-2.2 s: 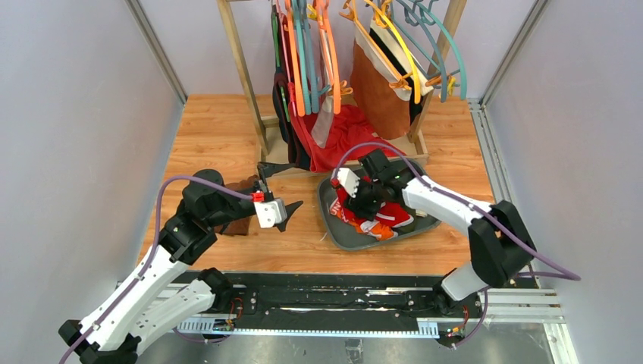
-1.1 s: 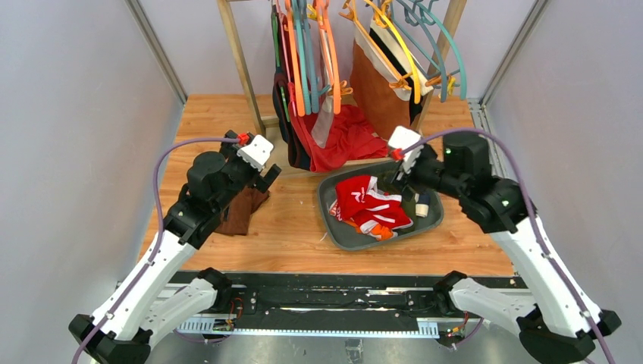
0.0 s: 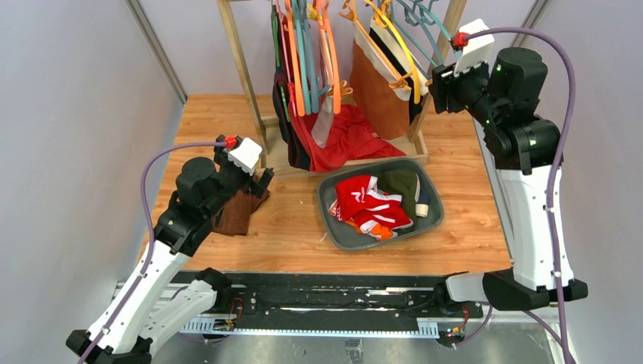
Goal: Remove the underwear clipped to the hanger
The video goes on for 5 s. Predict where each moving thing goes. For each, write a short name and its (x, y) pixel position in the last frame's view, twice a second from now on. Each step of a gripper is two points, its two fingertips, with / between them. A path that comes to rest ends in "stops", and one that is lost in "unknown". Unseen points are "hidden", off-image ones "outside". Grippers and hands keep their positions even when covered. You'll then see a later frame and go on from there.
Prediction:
blue-gray hanger with orange clips: (412, 40) (412, 40) (412, 41) (411, 41) (414, 43) (420, 46) (428, 60) (432, 84) (438, 110) (447, 138) (422, 161)
black underwear with cream waistband: (401, 79) (401, 79) (400, 79) (400, 79) (402, 78) (406, 78) (412, 90) (417, 116) (420, 148) (435, 175) (415, 197)
robot's left gripper: (242, 146)/(272, 167) (244, 150)/(272, 172) (243, 151)/(271, 174) (245, 154)/(272, 177) (246, 154)/(273, 178) (246, 156)/(273, 180) (247, 157)/(274, 181) (248, 157)/(274, 182) stops
robot's right gripper: (431, 85)/(452, 76) (426, 79)/(445, 72) (425, 73)/(443, 66) (421, 70)/(433, 65) (427, 62)/(431, 61) (439, 61)/(443, 60) (448, 84)/(452, 83) (455, 114)/(460, 112) (461, 149)/(465, 148) (474, 181)/(478, 180) (462, 216)/(465, 213)

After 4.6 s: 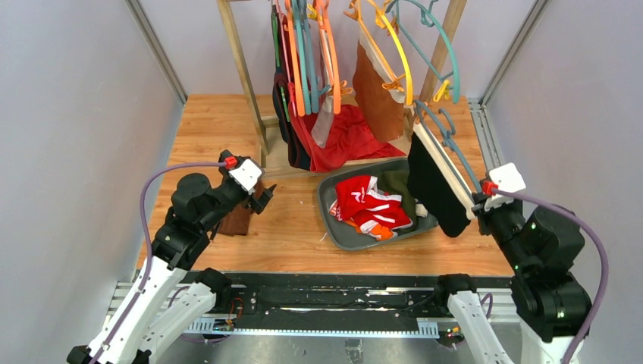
blue-gray hanger with orange clips: (449, 147) (412, 167) (375, 187) (354, 200) (348, 219) (347, 228) (345, 225) (345, 221) (345, 218) stops
black underwear with cream waistband: (438, 184) (406, 202) (375, 220) (360, 228) (353, 234) (348, 241) stops
robot's left gripper: (251, 158)/(276, 183) (254, 159)/(278, 184) (252, 159)/(276, 185) (229, 147)/(260, 168) (259, 163)/(280, 191) (279, 182)/(291, 211) (281, 193)/(292, 219) (282, 190)/(292, 215) (278, 190)/(289, 207) (282, 198)/(289, 212) (283, 200)/(288, 212)
robot's right gripper: (474, 191)/(479, 189) (452, 219)/(455, 216) (424, 210)/(426, 206) (412, 209)/(413, 204) (402, 224)/(402, 220) (401, 231)/(401, 227) (401, 228)/(401, 224) (403, 220)/(403, 215) (403, 214)/(403, 210) (401, 211)/(402, 207) (400, 209)/(401, 205)

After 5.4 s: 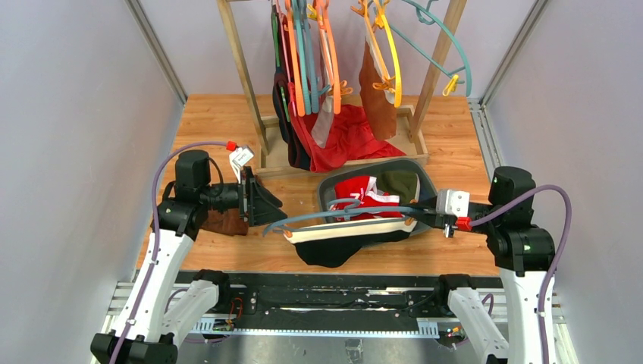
blue-gray hanger with orange clips: (344, 216) (344, 214) (344, 212) (344, 209) (345, 207) (342, 208) (332, 213) (319, 205) (312, 197) stops
black underwear with cream waistband: (344, 239) (344, 239) (344, 238) (358, 241) (372, 244) (371, 246) (367, 248) (364, 245) stops
robot's left gripper: (282, 204)/(287, 215) (283, 208)/(286, 216) (284, 209)/(286, 215) (285, 208)/(286, 211) (282, 202)/(286, 211) (262, 178)/(278, 201) (264, 183)/(275, 212) (260, 185)/(271, 217) (261, 184)/(269, 212) (276, 198)/(278, 214) (276, 204)/(277, 206)
robot's right gripper: (400, 209)/(400, 205) (400, 206)/(400, 202) (400, 204)/(400, 200) (399, 201)/(400, 197) (398, 199)/(399, 195) (395, 203)/(396, 199) (382, 208)/(382, 204) (365, 198)/(365, 194) (360, 191)/(360, 188) (360, 193)/(361, 189) (361, 197)/(361, 193)

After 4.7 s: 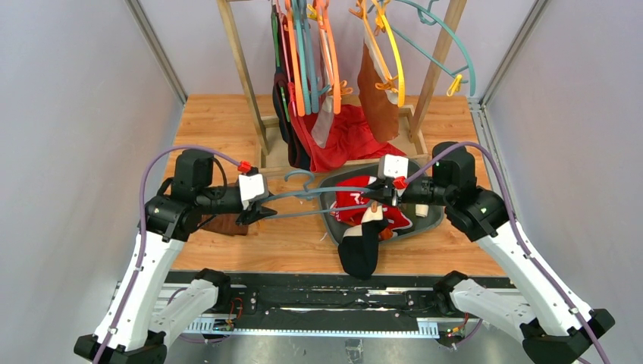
blue-gray hanger with orange clips: (313, 199) (310, 201) (299, 190) (288, 183) (296, 209) (301, 227) stops
black underwear with cream waistband: (361, 243) (360, 245) (350, 240) (325, 230) (325, 235) stops
robot's left gripper: (276, 199)/(278, 212) (274, 200)/(274, 203) (253, 178)/(253, 181) (237, 162)/(238, 165) (264, 183)/(264, 185) (270, 200)/(270, 202) stops
robot's right gripper: (361, 194)/(361, 190) (360, 207)/(361, 191) (369, 208)/(372, 181) (373, 198)/(380, 171) (368, 189)/(376, 168) (356, 217)/(358, 199) (349, 233)/(348, 218) (344, 239)/(342, 226) (344, 242)/(341, 232) stops

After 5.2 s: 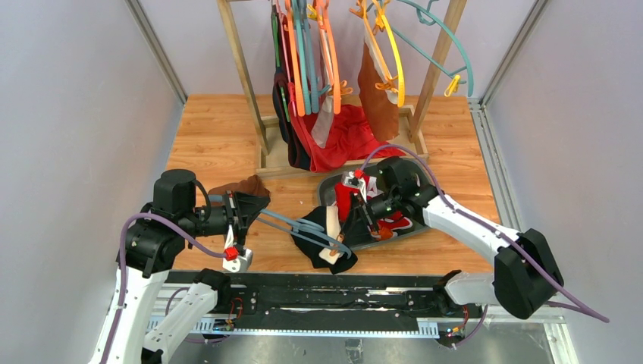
blue-gray hanger with orange clips: (300, 228) (300, 228) (300, 228) (299, 227) (301, 217) (306, 198) (307, 195) (316, 195) (346, 192) (390, 183) (425, 172)
robot's left gripper: (270, 201)/(270, 202) (270, 201)/(270, 203) (270, 201)/(270, 202) (269, 200)/(269, 202) (268, 196)/(267, 199) (269, 182)/(269, 184) (270, 180)/(270, 183) (267, 170)/(274, 196) (249, 149)/(269, 183) (240, 141)/(264, 173) (240, 140)/(264, 172)
robot's right gripper: (341, 245)/(340, 236) (339, 241)/(338, 237) (340, 241)/(339, 237) (341, 245)/(338, 230) (351, 236)/(348, 216) (354, 222)/(353, 200) (355, 216)/(354, 204) (362, 208)/(362, 204) (395, 210)/(396, 207) (437, 210)/(439, 207) (461, 216)/(464, 214)

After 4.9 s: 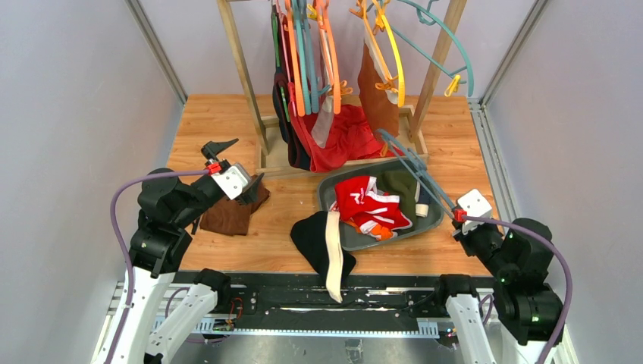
blue-gray hanger with orange clips: (418, 175) (441, 161) (451, 140) (449, 121) (444, 118) (439, 122) (439, 93) (438, 64) (430, 48) (422, 38) (420, 34)
robot's right gripper: (455, 216)/(458, 214) (475, 213)/(479, 212) (488, 201)/(492, 199) (476, 169)/(479, 167) (467, 168)/(470, 167) (468, 170)/(472, 169) (461, 143)/(465, 142) (458, 101)/(462, 100) (439, 83)/(443, 82) (436, 66)/(440, 65) (424, 66)/(428, 66)

